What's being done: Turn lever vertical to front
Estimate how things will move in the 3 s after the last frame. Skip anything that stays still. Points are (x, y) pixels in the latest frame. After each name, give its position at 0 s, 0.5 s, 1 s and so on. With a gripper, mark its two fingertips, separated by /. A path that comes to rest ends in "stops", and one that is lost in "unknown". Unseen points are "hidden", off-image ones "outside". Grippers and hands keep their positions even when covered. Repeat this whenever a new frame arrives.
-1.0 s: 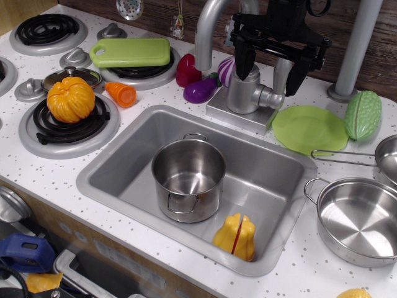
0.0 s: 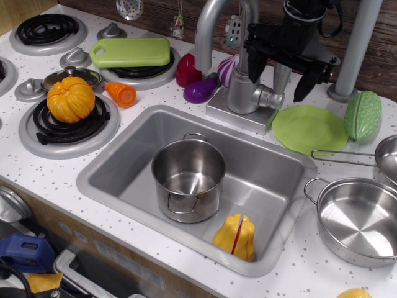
silver faucet lever: (280, 81) (280, 81) (280, 81) (280, 81) (277, 84) (271, 97) (269, 101)
black robot gripper: (253, 83)/(297, 101) (254, 78)/(295, 97) (255, 78)/(296, 96) (266, 58)/(296, 73) (278, 73)/(284, 77) (269, 88)/(277, 91) (261, 91)/(269, 94)

